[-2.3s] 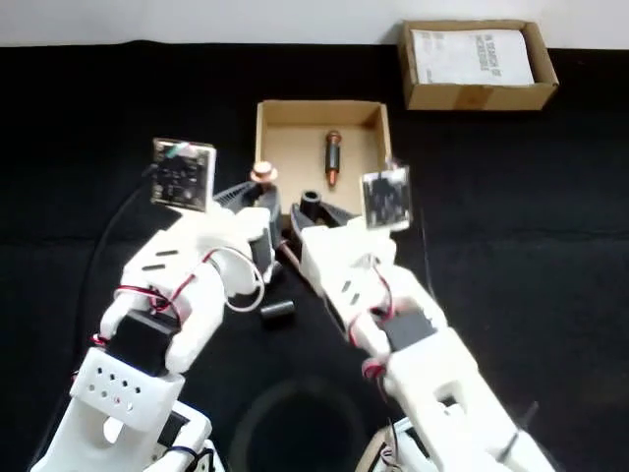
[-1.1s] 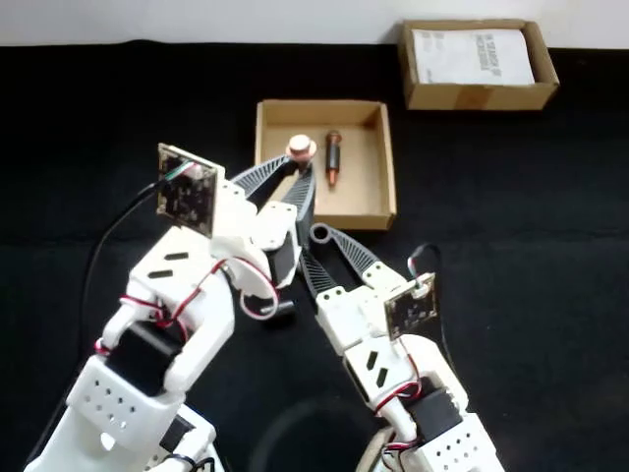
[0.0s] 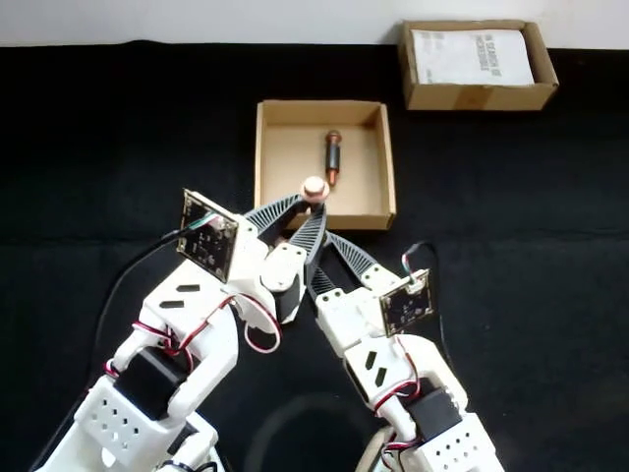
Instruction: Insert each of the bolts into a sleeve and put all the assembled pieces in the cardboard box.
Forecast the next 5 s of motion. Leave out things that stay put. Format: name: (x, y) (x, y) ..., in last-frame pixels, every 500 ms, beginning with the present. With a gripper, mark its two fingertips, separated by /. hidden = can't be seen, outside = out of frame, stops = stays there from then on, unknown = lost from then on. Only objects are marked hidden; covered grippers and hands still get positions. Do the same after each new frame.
copper bolt: (314, 199) (319, 220) (320, 240) (329, 249) (340, 239) (332, 189) (327, 147) (313, 160) (308, 172) stops
black sleeve: (320, 235) (320, 239) (319, 244) (329, 249) (340, 241) (332, 190) (327, 141) hidden (306, 167) stops
left gripper: (305, 196)/(322, 204) (310, 218)/(337, 234) (298, 230)/(331, 249) (245, 217)/(262, 226) (200, 238)/(207, 240) (190, 263)/(198, 264) (192, 258)/(199, 259) (193, 258)/(200, 258) (193, 259)/(200, 259) (192, 259)/(199, 259) (187, 260)/(194, 260)
right gripper: (304, 245)/(328, 234) (305, 245)/(330, 235) (306, 247)/(332, 236) (314, 248)/(343, 239) (324, 238)/(354, 231) (315, 191)/(344, 186) (314, 146)/(339, 143) (302, 157)/(325, 153) (294, 157)/(325, 151) (280, 132)/(322, 126) (273, 109)/(319, 101)

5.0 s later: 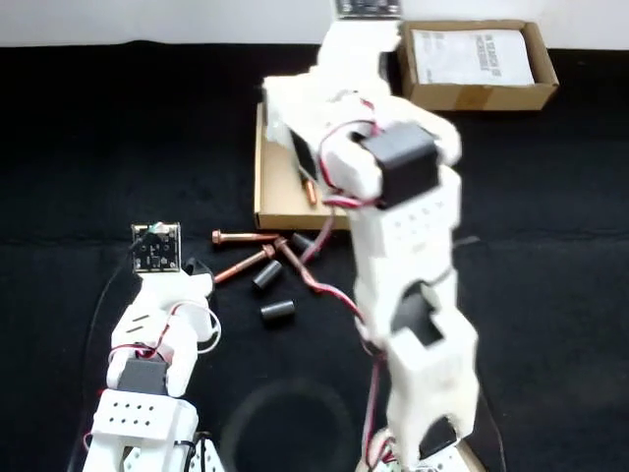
left gripper: (187, 260)/(194, 260) (186, 260)/(193, 260) (186, 260)/(193, 260) (186, 260)/(193, 260) (186, 260)/(193, 260) (186, 260)/(193, 260) (183, 259)/(190, 259) (168, 257)/(175, 256) (153, 255)/(159, 253) (131, 255)/(138, 253) (89, 269)/(96, 267)
right gripper: (273, 109)/(319, 101) (326, 251)/(367, 240) (349, 328)/(384, 319) (322, 313)/(356, 303) (287, 321)/(317, 304) (267, 327)/(291, 304) (259, 322)/(280, 295) (264, 319)/(280, 292) (269, 317)/(281, 289) (272, 315)/(280, 287) (272, 318)/(277, 293)

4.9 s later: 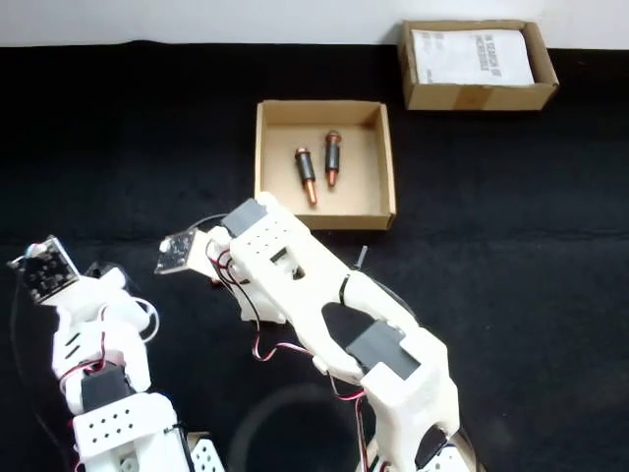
black sleeve: hidden hidden hidden hidden hidden (328, 258) (349, 292) (362, 317) (349, 298) (358, 280) (370, 272)
left gripper: (92, 265)/(99, 263) (76, 286)/(83, 283) (76, 286)/(83, 283) (76, 286)/(83, 283) (76, 285)/(83, 282) (113, 289)/(121, 287) (151, 288)/(168, 287) (161, 267)/(188, 269) (169, 252)/(195, 265) (221, 250)/(237, 271) (229, 246)/(245, 269)
right gripper: (271, 318)/(277, 291) (275, 321)/(278, 300) (275, 303)/(280, 282) (265, 275)/(273, 254) (270, 219)/(287, 201) (304, 250)/(326, 233) (340, 308)/(364, 291) (350, 331)/(376, 316) (333, 306)/(362, 299) (343, 286)/(371, 279) (355, 276)/(382, 272)

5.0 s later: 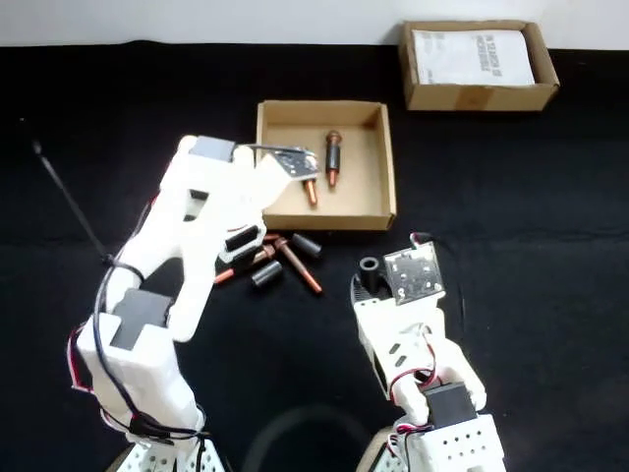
black sleeve: (370, 272) (373, 271) (376, 269) (377, 267) (377, 267) (357, 251) (333, 232) (328, 228) (328, 228) (327, 230) hidden
copper bolt: (244, 265) hidden hidden hidden (230, 243) hidden (288, 193) (301, 180) (312, 168) (309, 178) (323, 192)
left gripper: (229, 246)/(245, 269) (233, 250)/(245, 269) (237, 255)/(246, 269) (237, 251)/(245, 262) (232, 233)/(241, 245) (273, 205)/(286, 213) (281, 180)/(298, 183) (292, 165)/(313, 170) (302, 156)/(327, 165) (299, 168)/(325, 179) (313, 183)/(338, 196)
right gripper: (355, 276)/(382, 272) (358, 274)/(385, 271) (361, 271)/(388, 269) (363, 269)/(390, 268) (363, 269)/(390, 268) (342, 253)/(369, 249) (315, 235)/(343, 228) (310, 233)/(338, 224) stops

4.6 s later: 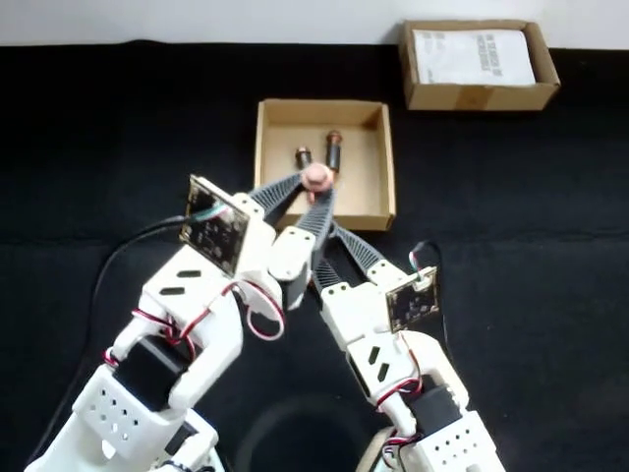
black sleeve: (327, 230) hidden (329, 230) (328, 231) (334, 241) (334, 242) (335, 221) (336, 191) (338, 160) hidden hidden
copper bolt: (314, 185) (324, 195) (328, 209) (328, 217) (333, 240) (333, 241) (334, 222) (336, 193) (338, 165) (345, 162) (354, 173)
left gripper: (305, 176)/(330, 188) (315, 187)/(339, 199) (318, 200)/(342, 213) (317, 207)/(340, 220) (315, 234)/(333, 245) (289, 220)/(299, 224) (259, 228)/(266, 229) (227, 246)/(234, 247) (195, 264)/(201, 265) (184, 270)/(191, 271) (184, 270)/(191, 271)
right gripper: (310, 237)/(336, 227) (311, 237)/(339, 228) (313, 238)/(340, 229) (313, 240)/(340, 231) (318, 239)/(347, 233) (318, 237)/(347, 233) (319, 219)/(348, 215) (321, 192)/(350, 189) (323, 165)/(351, 162) (331, 160)/(359, 158) (342, 165)/(370, 164)

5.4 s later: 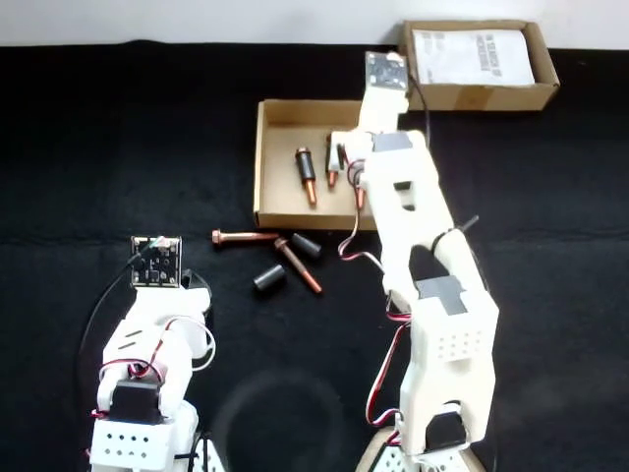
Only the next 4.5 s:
right gripper: (351, 169)/(377, 168) (323, 170)/(357, 168) (287, 225)/(321, 222) (268, 278)/(301, 276) (251, 277)/(284, 281) (251, 267)/(284, 276) (257, 264)/(288, 274) (258, 271)/(287, 279) (257, 272)/(281, 280) (274, 228)/(297, 236)

